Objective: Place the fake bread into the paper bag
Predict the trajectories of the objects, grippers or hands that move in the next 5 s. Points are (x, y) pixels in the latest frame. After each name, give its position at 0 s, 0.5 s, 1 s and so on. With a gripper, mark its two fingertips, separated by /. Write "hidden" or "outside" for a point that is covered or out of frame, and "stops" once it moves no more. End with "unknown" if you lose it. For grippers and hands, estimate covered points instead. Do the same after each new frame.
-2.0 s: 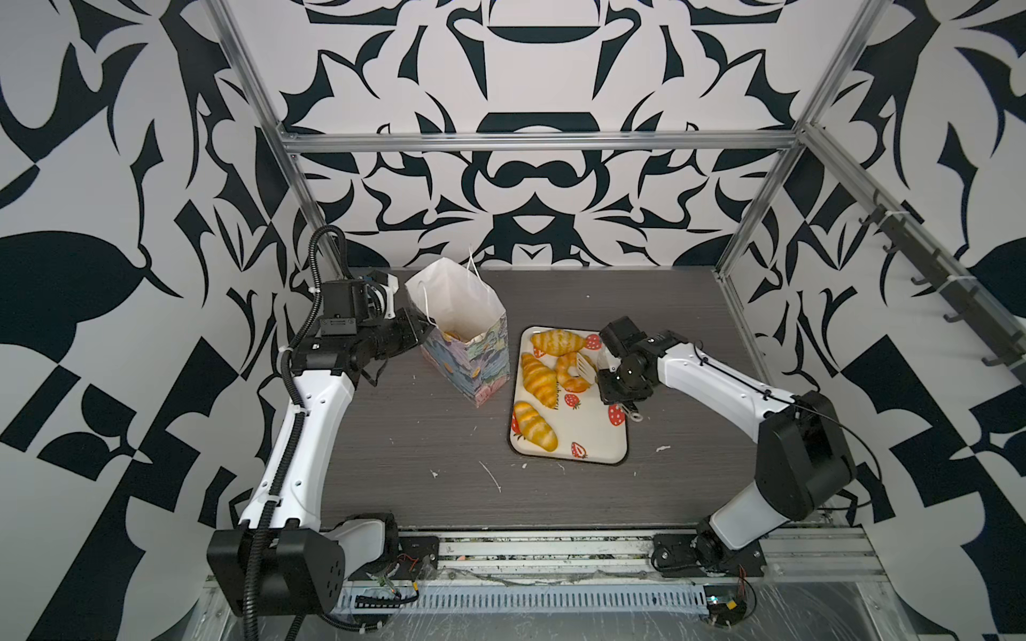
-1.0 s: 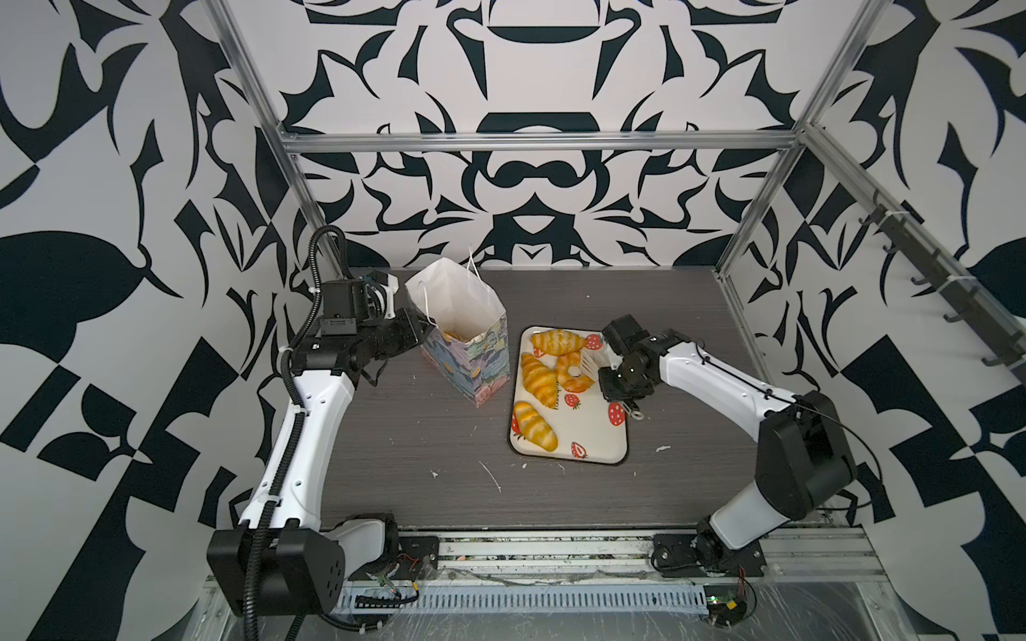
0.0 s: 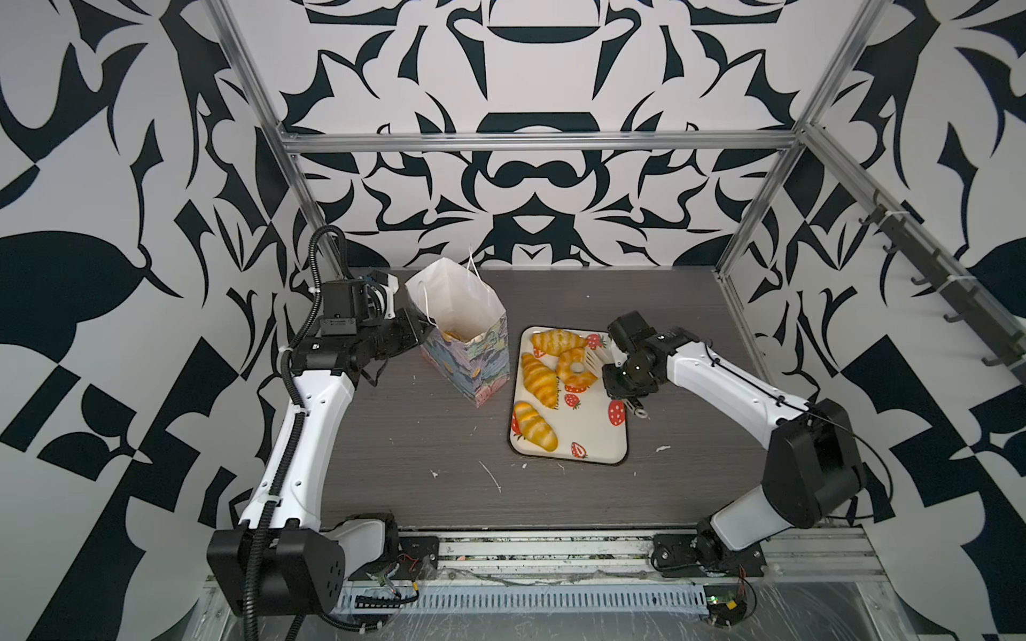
ring-shaped fake bread: (577, 369) (579, 346) (578, 324) (570, 311) (535, 301) (500, 295) (477, 298) (467, 309) (467, 319) (469, 334) (470, 340)
robot's right gripper: (608, 392)/(621, 391) (611, 375)/(624, 375) (617, 359)/(630, 359) (611, 347)/(625, 346) (580, 335)/(595, 332) (549, 329)/(563, 324) (519, 330)/(533, 323) (512, 337)/(527, 329) (509, 340)/(526, 331) (510, 339)/(527, 330) (528, 327)/(547, 318)

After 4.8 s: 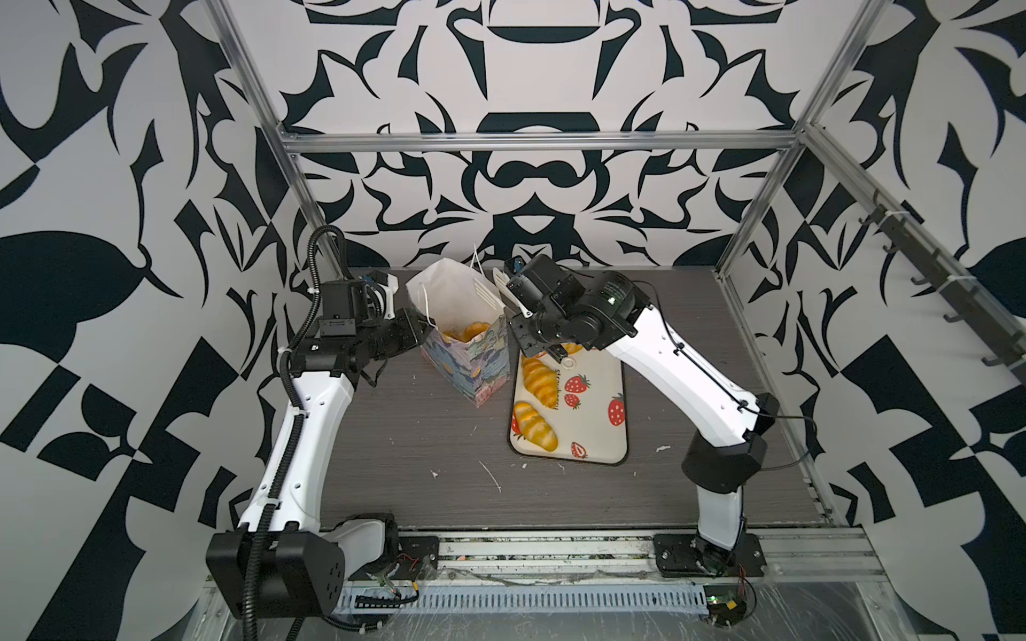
robot's right gripper: (517, 334)/(535, 324) (545, 330)/(564, 321) (580, 332)/(600, 325) (591, 355)/(610, 348) (586, 375)/(604, 369) (578, 384)/(597, 379) (570, 392)/(591, 385) (563, 400)/(585, 393) (557, 403)/(581, 396) stops

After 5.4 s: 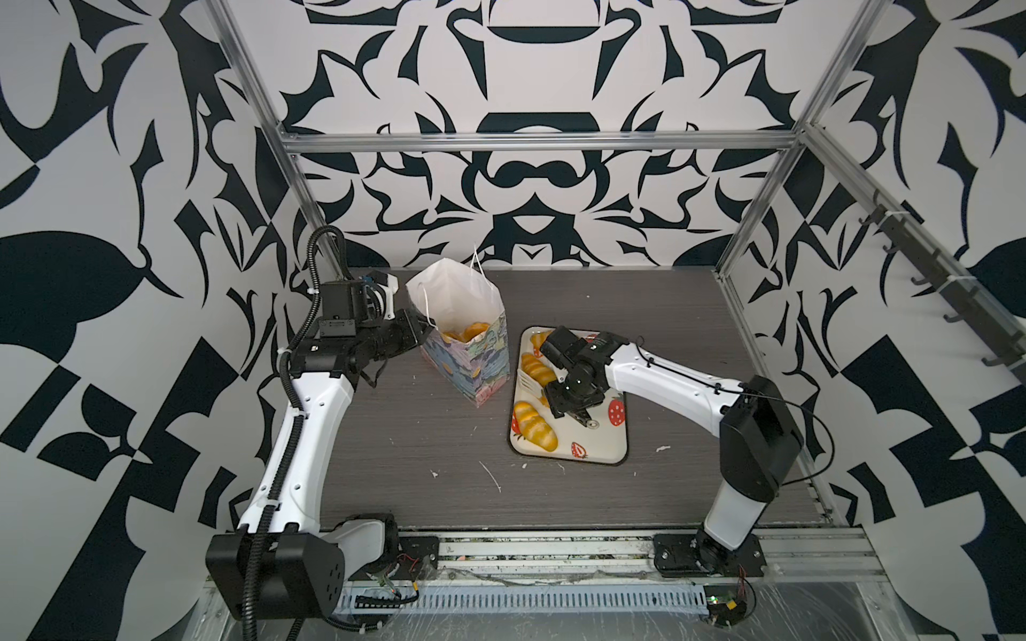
striped fake croissant: (542, 378) (542, 378) (545, 372) (547, 363) (550, 344) (550, 321) (547, 304) (519, 296) (476, 294) (460, 298) (453, 297)
robot's right gripper: (552, 411)/(576, 404) (554, 412)/(575, 405) (559, 408)/(578, 401) (567, 399)/(585, 393) (571, 382)/(588, 376) (577, 364)/(594, 358) (574, 352)/(592, 346) (556, 346)/(574, 338) (514, 345)/(532, 335) (499, 344)/(517, 333) (487, 340)/(504, 330)

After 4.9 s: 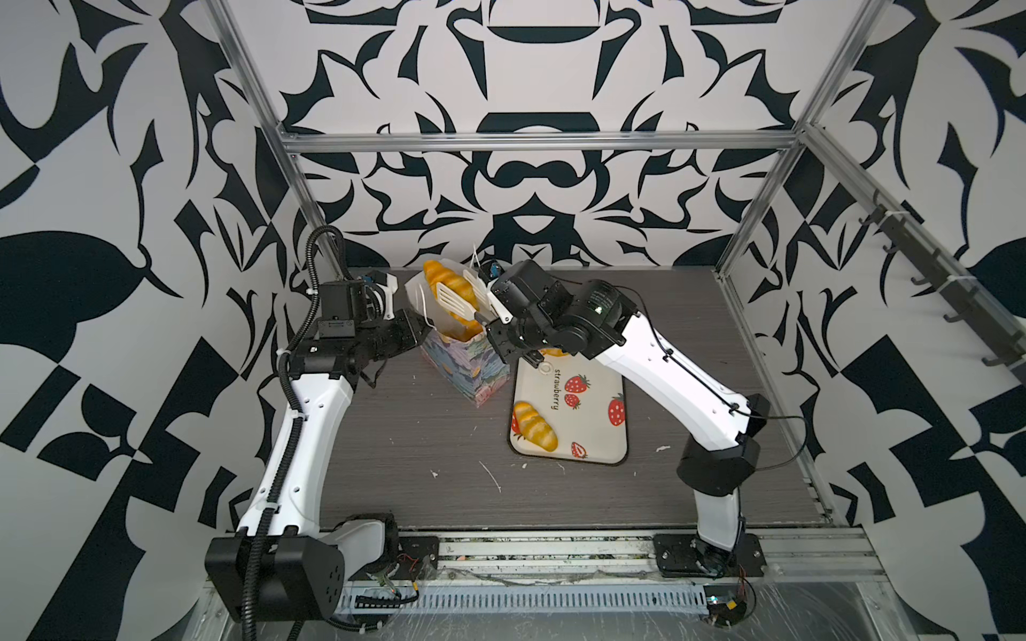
striped fake croissant: (452, 296) (455, 299) (459, 302) (460, 303) (461, 308) (457, 330) stops
robot's right gripper: (488, 339)/(506, 329) (488, 344)/(505, 333) (490, 348)/(509, 336) (490, 349)/(511, 335) (491, 348)/(514, 333) (491, 345)/(515, 329) (492, 341)/(516, 325) (510, 335)/(535, 319) (561, 332)/(587, 320) (594, 344)/(620, 338) (596, 354)/(620, 351)

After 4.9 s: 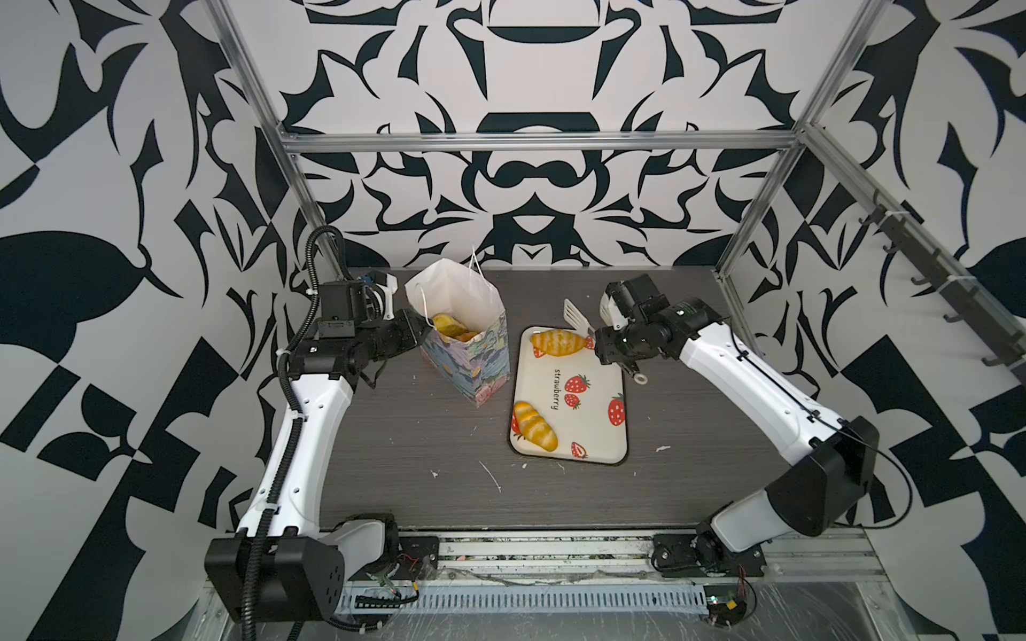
robot's right gripper: (596, 351)/(621, 348) (596, 358)/(619, 357) (589, 361)/(610, 361) (585, 363)/(605, 364) (584, 372)/(604, 373) (587, 377)/(607, 378) (588, 377)/(608, 378) (588, 369)/(606, 372) (584, 368)/(601, 372) (580, 380)/(597, 383) (590, 360)/(609, 360)

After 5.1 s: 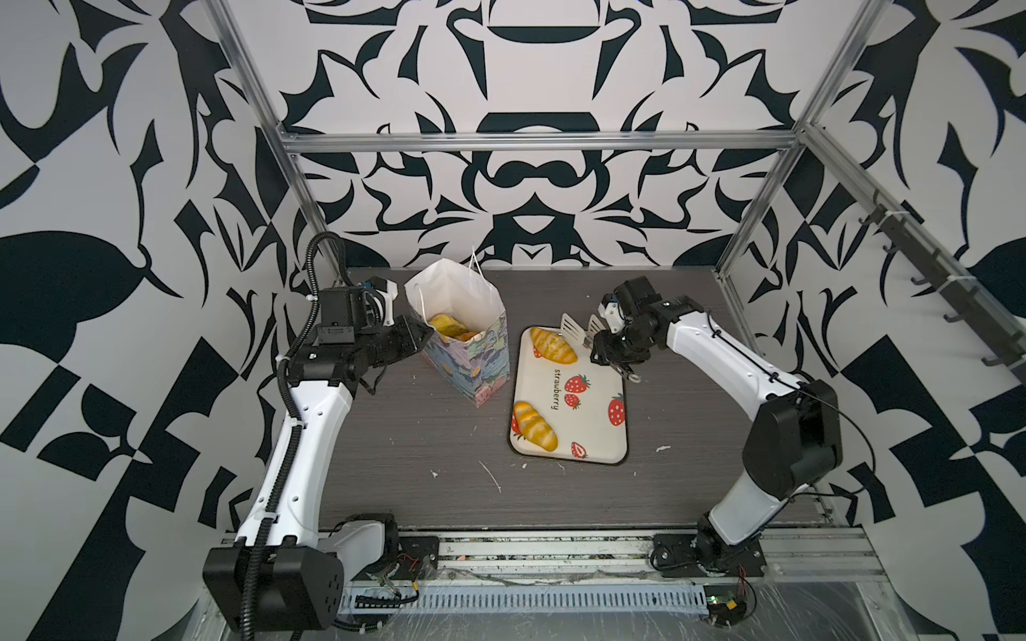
striped fake croissant: (555, 346) (555, 346) (554, 346) (553, 345) (553, 345) (553, 345) (551, 340) (548, 335) (542, 309) (523, 290) (487, 294)
robot's right gripper: (591, 360)/(611, 359) (581, 365)/(600, 359) (574, 373)/(593, 363) (575, 375)/(593, 365) (573, 371)/(589, 361) (575, 369)/(586, 363) (589, 367)/(601, 361) (582, 369)/(593, 363) (579, 353)/(591, 345) (565, 339)/(578, 331) (533, 342)/(544, 332)

